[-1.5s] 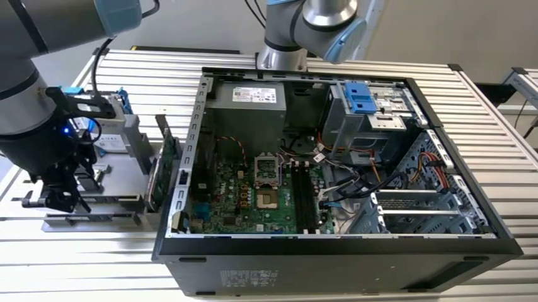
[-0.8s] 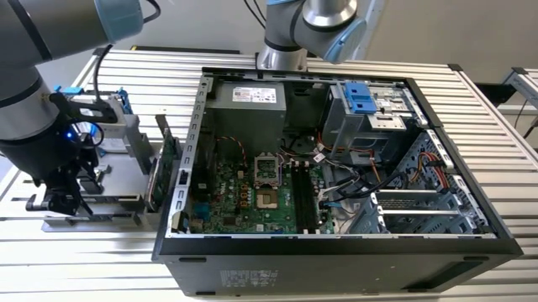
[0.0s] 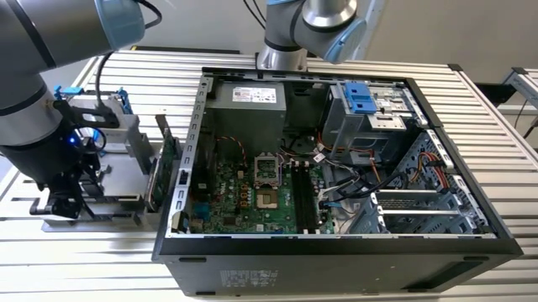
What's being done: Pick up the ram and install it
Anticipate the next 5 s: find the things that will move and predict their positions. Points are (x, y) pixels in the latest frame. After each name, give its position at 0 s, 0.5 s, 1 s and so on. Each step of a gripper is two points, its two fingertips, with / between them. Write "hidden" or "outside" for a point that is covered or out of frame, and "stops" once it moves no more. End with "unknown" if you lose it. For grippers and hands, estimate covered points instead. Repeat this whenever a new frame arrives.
gripper: (98, 182)/(79, 227) (99, 184)/(81, 229) (100, 185)/(82, 231) (101, 187)/(83, 233) (102, 189)/(84, 234) (103, 191)/(85, 236) (104, 192)/(86, 237) (104, 192)/(86, 237) (104, 192)/(86, 237) (104, 192)/(86, 237) (99, 217)/(99, 217)

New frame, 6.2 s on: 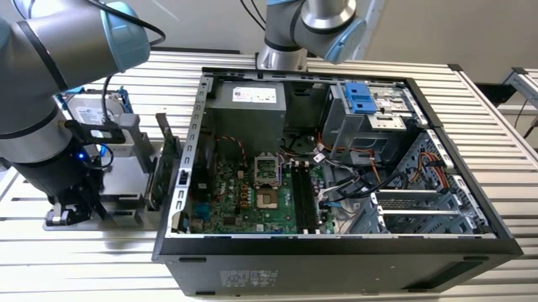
RAM stick: (92, 217) (92, 216) (90, 215) (89, 214) (87, 212) (86, 210) (84, 209) (82, 207) (80, 205) (78, 204) (76, 203)
gripper: (99, 217)/(99, 217) (98, 217)/(98, 217) (97, 215)/(97, 215) (96, 214)/(96, 214) (95, 213)/(95, 213) (94, 211)/(94, 211) (92, 209)/(92, 209) (91, 208)/(91, 208) (90, 207)/(90, 207) stops

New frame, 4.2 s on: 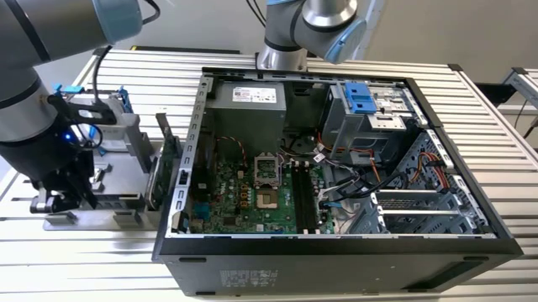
RAM stick: (80, 205) (77, 203) (76, 202) (74, 200) (72, 199) (70, 198) (68, 196) (66, 195) (65, 194) (63, 192) (61, 191)
gripper: (90, 207)/(90, 207) (89, 205)/(89, 205) (88, 204)/(88, 204) (87, 202)/(87, 202) (86, 201)/(86, 201) (84, 200)/(84, 200) (83, 198)/(83, 198) (82, 196)/(82, 196) (80, 195)/(80, 195) stops

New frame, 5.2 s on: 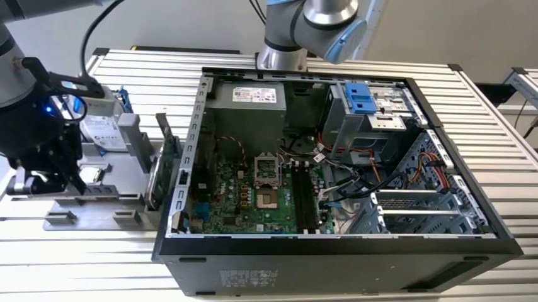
RAM stick: (61, 190) (61, 189) (61, 189) (62, 188) (62, 187) (62, 185) (61, 184) (60, 183) (59, 182) stops
gripper: (78, 192)/(78, 192) (77, 191)/(77, 191) (76, 190)/(76, 190) (75, 188)/(75, 188) (74, 187)/(74, 187) (73, 186)/(73, 186) (72, 184)/(72, 184) (71, 183)/(71, 183) (70, 182)/(70, 182) stops

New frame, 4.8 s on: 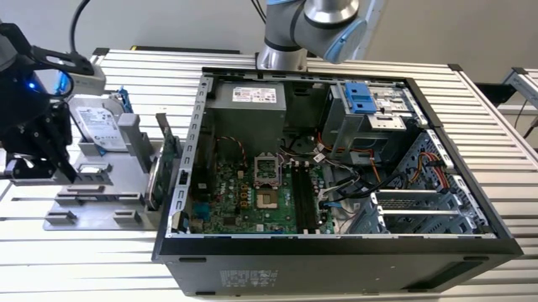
RAM stick: (58, 180) (57, 178) (56, 177) (55, 175) (54, 174) (53, 172) (52, 170) (50, 168) (48, 166) (46, 164) (43, 163)
gripper: (68, 180)/(68, 180) (67, 179)/(67, 179) (66, 177)/(66, 177) (65, 176)/(65, 176) (64, 174)/(64, 174) (62, 172)/(62, 172) (60, 170)/(60, 170) (59, 169)/(59, 169) (58, 167)/(58, 167) (56, 165)/(56, 165) (55, 163)/(55, 163)

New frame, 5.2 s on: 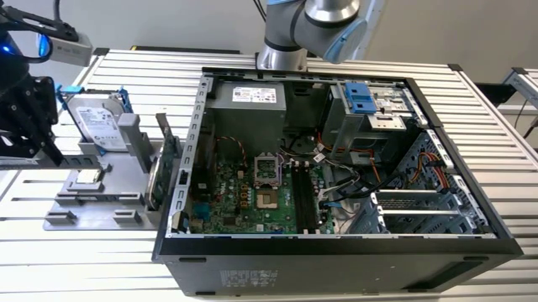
RAM stick: (42, 162) (40, 160) (38, 157) (36, 155) (34, 152) (32, 149) (29, 147) (27, 145) (25, 142) (22, 140) (20, 138)
gripper: (54, 163)/(54, 163) (52, 161)/(52, 161) (51, 159)/(51, 159) (49, 156)/(49, 156) (47, 154)/(47, 154) (44, 150)/(44, 150) (41, 147)/(41, 147) (39, 144)/(39, 144) (36, 141)/(36, 141) (34, 139)/(34, 139) (33, 138)/(33, 138)

